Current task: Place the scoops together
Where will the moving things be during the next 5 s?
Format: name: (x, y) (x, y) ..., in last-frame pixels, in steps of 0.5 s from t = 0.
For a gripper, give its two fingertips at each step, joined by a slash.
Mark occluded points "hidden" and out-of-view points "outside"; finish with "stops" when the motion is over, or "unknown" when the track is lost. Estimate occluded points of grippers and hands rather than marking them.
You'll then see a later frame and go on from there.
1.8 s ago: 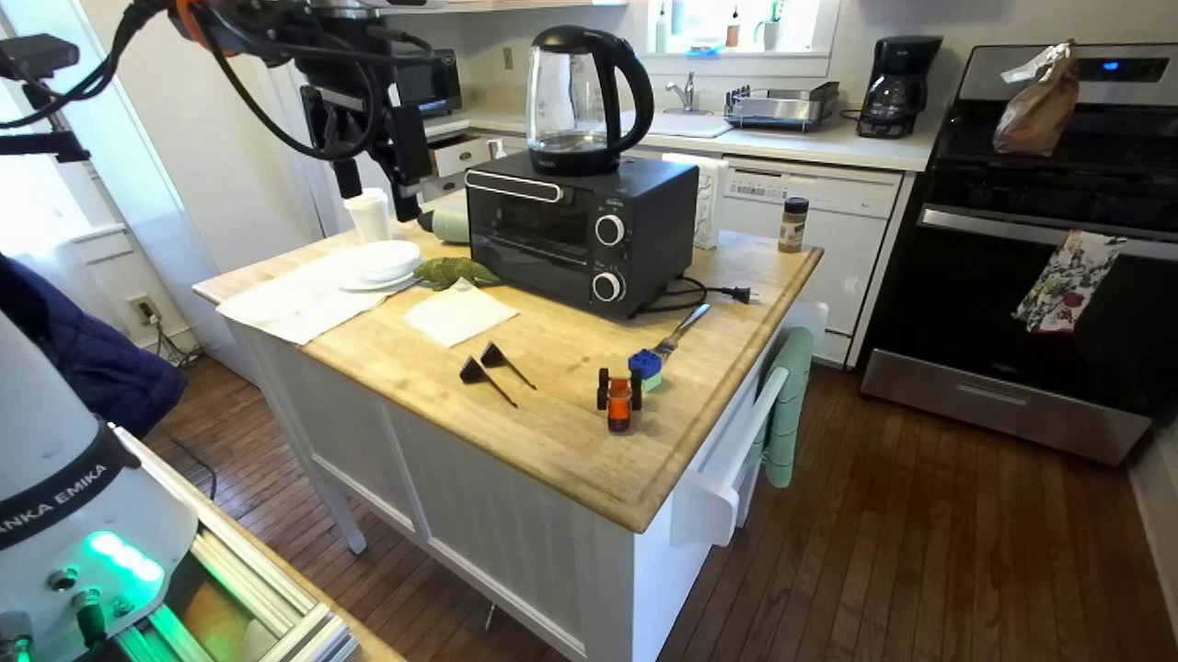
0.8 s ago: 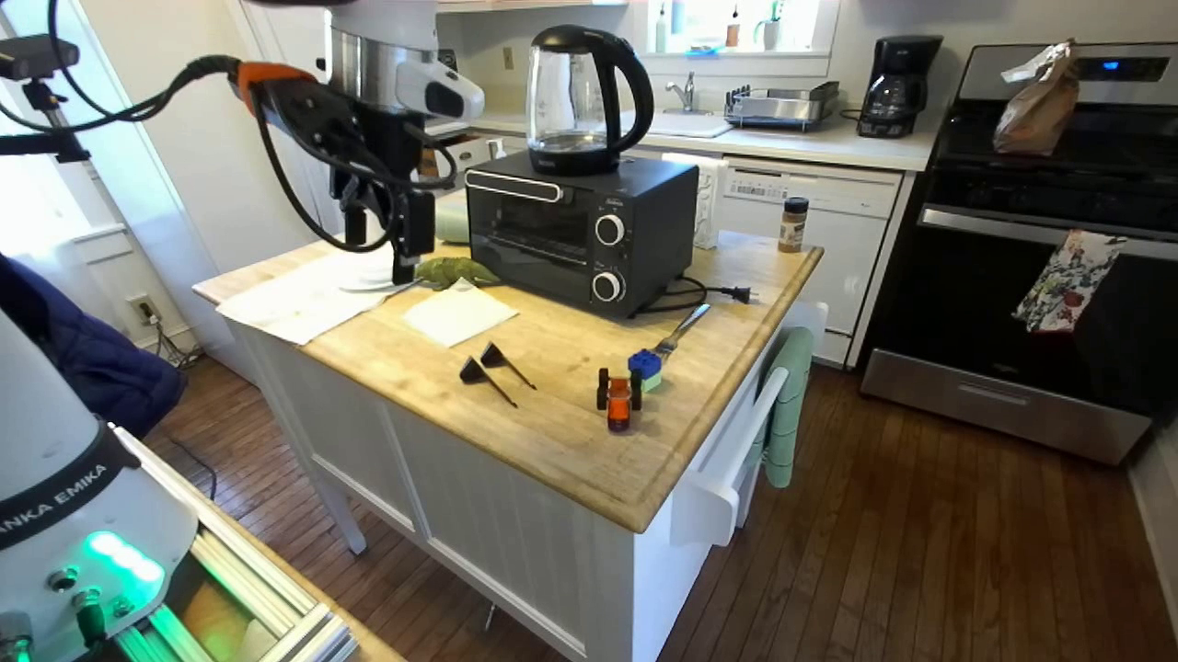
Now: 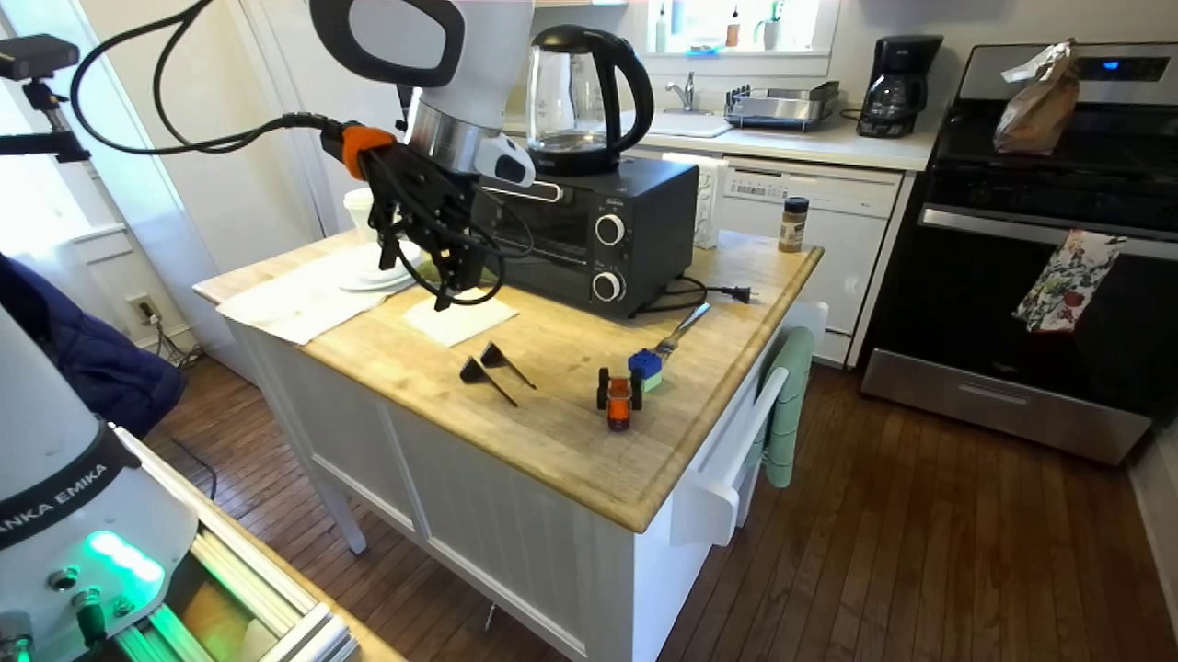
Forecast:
gripper: (441, 309)/(391, 272) (464, 333)/(410, 298) (484, 339)/(426, 312) (491, 337)/(432, 320) (497, 337)/(439, 325) (506, 342)/(449, 331) (505, 347)/(468, 341) (496, 346)/(483, 344) (498, 347)/(485, 345) (515, 348)/(471, 342) (517, 346)/(461, 337)

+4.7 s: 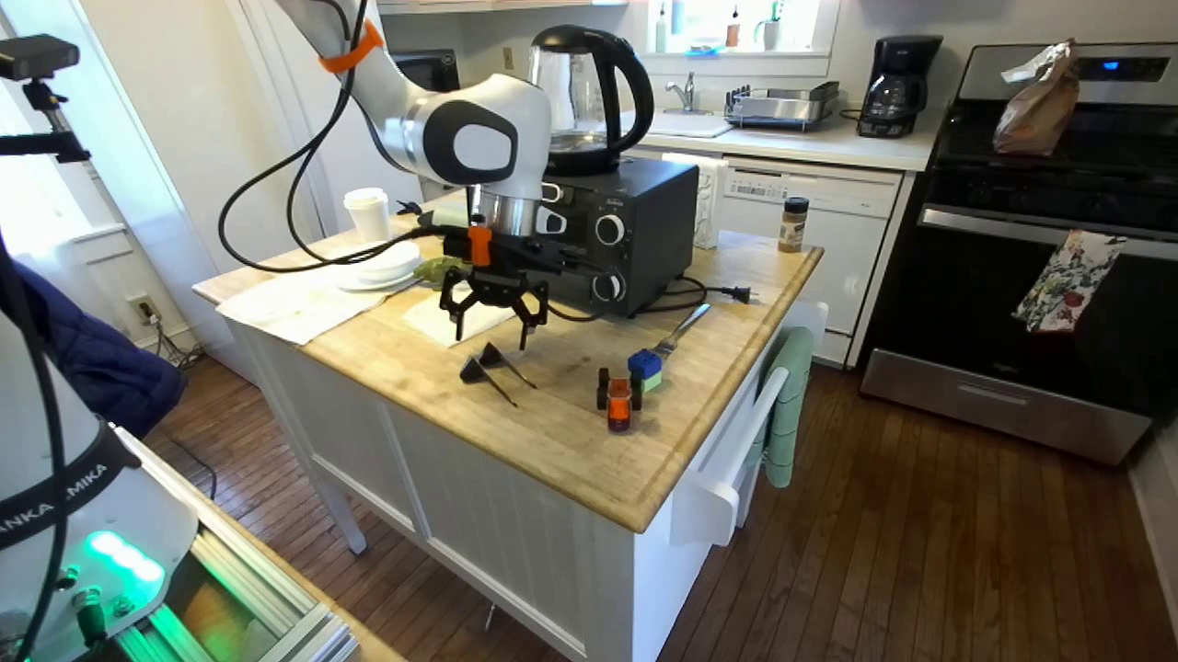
gripper: (521, 347)/(464, 339) (515, 344)/(459, 334) (502, 348)/(468, 342) (498, 348)/(474, 343) (492, 348)/(485, 347) (491, 349)/(490, 348) (497, 349)/(496, 349) (494, 347)/(494, 347) (484, 349)/(483, 348) stops

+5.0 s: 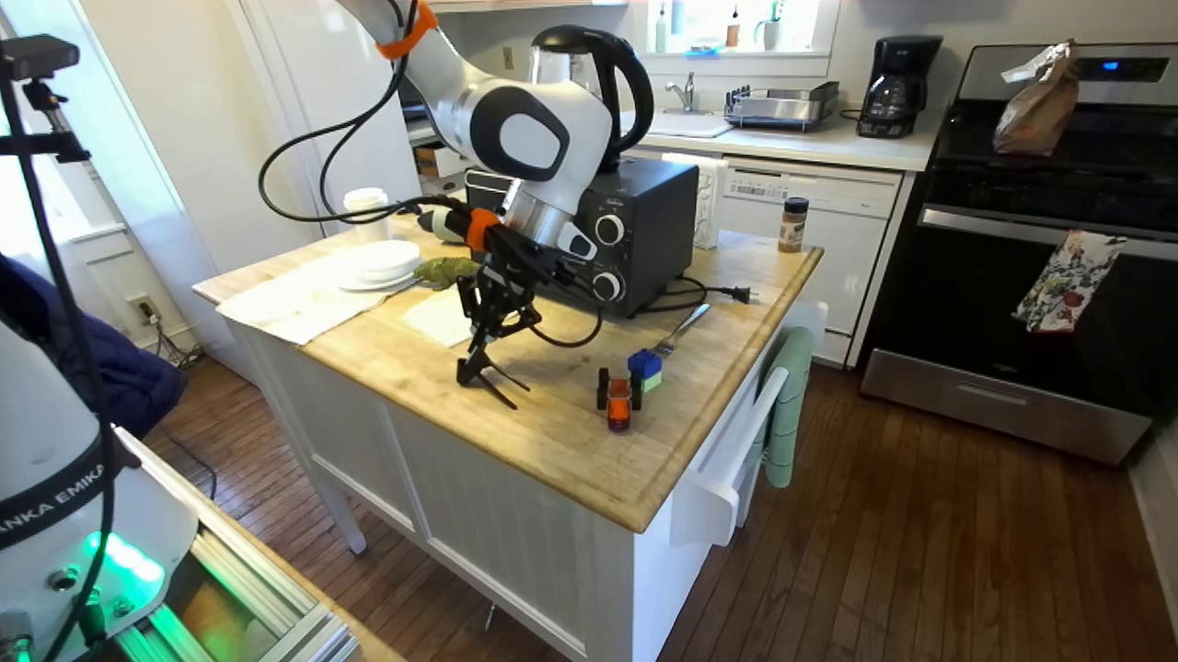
black plastic scoop: (480, 381) (479, 382) (479, 383) (479, 383) (479, 384) (479, 384) (482, 384) (486, 383) (490, 375) (495, 367) (499, 360)
gripper: (477, 354)/(477, 354) (471, 353)/(470, 353) (473, 357)/(473, 357) (466, 366)/(465, 365) (471, 373)/(446, 358) (466, 375)/(443, 361) (456, 373)/(455, 372) (468, 368)/(467, 367) (489, 349)/(487, 348) (487, 338)/(485, 338) (492, 341)/(476, 337)

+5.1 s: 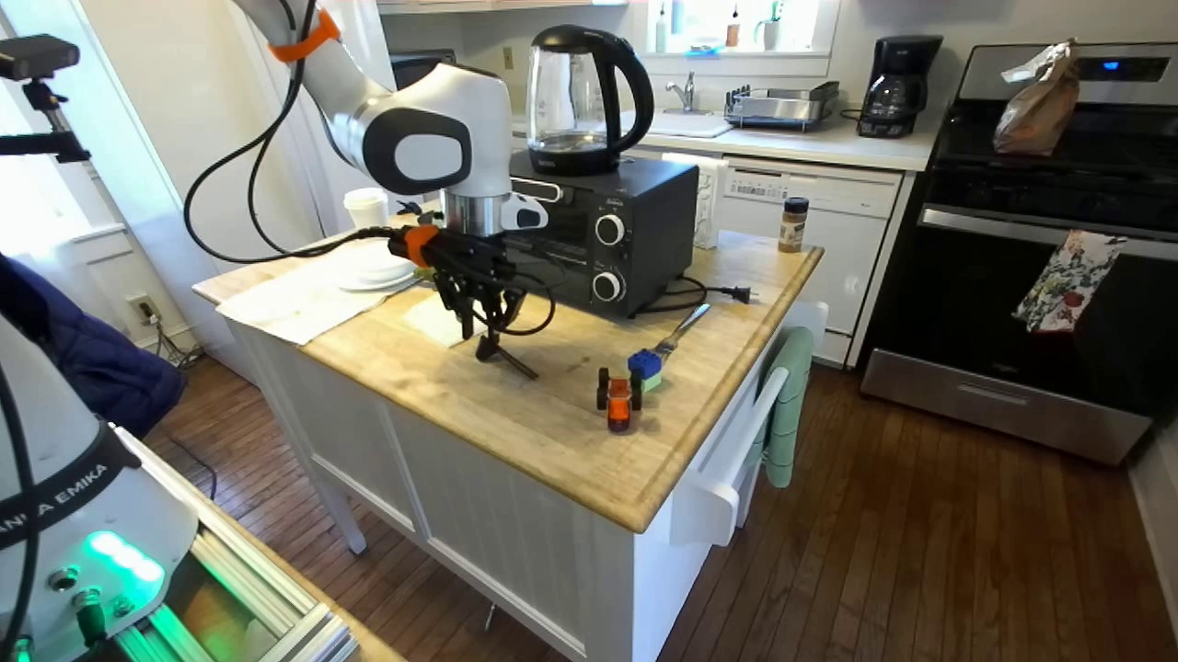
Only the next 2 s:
gripper: (494, 343)/(471, 336) (505, 343)/(457, 328) (510, 325)/(459, 310) (528, 305)/(473, 291) (530, 281)/(472, 264)

